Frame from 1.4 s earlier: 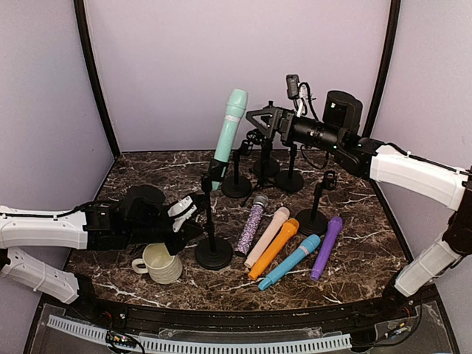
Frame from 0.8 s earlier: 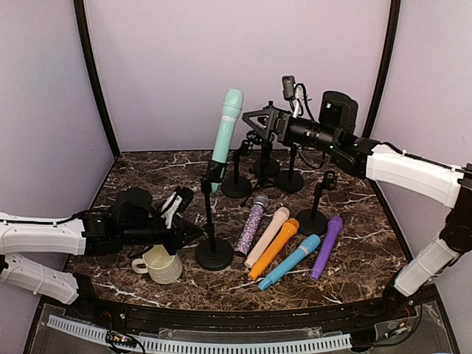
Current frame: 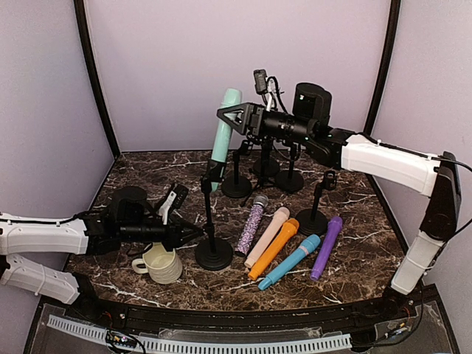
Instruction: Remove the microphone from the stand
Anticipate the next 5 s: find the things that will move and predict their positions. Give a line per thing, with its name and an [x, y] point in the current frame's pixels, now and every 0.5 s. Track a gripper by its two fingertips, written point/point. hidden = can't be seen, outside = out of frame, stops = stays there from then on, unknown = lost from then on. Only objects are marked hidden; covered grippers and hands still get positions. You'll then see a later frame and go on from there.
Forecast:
mint green microphone: [224, 138] [223, 138] [223, 138] [223, 138] [228, 139] [227, 149] [228, 170] [229, 186] [233, 187] [235, 186] [241, 181]
black microphone stand with round base: [212, 227] [212, 227] [212, 227] [212, 227] [212, 228] [210, 233] [209, 241] [208, 246] stops
robot's left gripper: [200, 231]/[202, 233] [191, 217]/[201, 226] [190, 177]/[201, 188] [201, 169]/[211, 179] [206, 176]/[210, 180] [204, 185]/[207, 190] [206, 207]/[208, 212] [205, 221]/[208, 227] [207, 221]/[209, 228] stops
robot's right gripper: [218, 114]/[228, 115] [215, 116]/[222, 116] [215, 117]/[222, 117] [215, 116]/[223, 116] [218, 124]/[230, 123] [216, 134]/[232, 133] [221, 131]/[237, 132] [224, 157]/[239, 155] [228, 166]/[240, 166] [232, 162]/[238, 162] [240, 160]/[244, 161]

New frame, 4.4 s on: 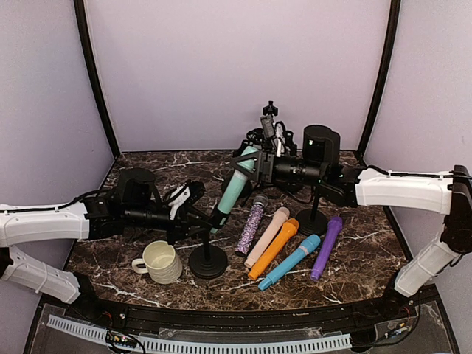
mint green microphone: [235, 187] [240, 182] [257, 173] [293, 158] [332, 205] [341, 254] [337, 262] [334, 260] [337, 261] [339, 262] [341, 263]
robot's left gripper: [208, 221]/[210, 228] [210, 220]/[212, 227] [210, 219]/[212, 225] [202, 217]/[212, 240] [180, 149]/[198, 168] [138, 172]/[163, 172] [133, 170]/[158, 171] [126, 165]/[152, 166] [137, 167]/[163, 170] [140, 157]/[161, 157] [85, 177]/[108, 171]
robot's right gripper: [232, 162]/[237, 162] [238, 161]/[243, 161] [256, 129]/[260, 130] [289, 114]/[295, 115] [331, 172]/[341, 175] [347, 224]/[358, 229] [340, 240]/[349, 248] [341, 226]/[354, 240] [341, 199]/[359, 218] [356, 164]/[376, 176] [378, 176]/[398, 186]

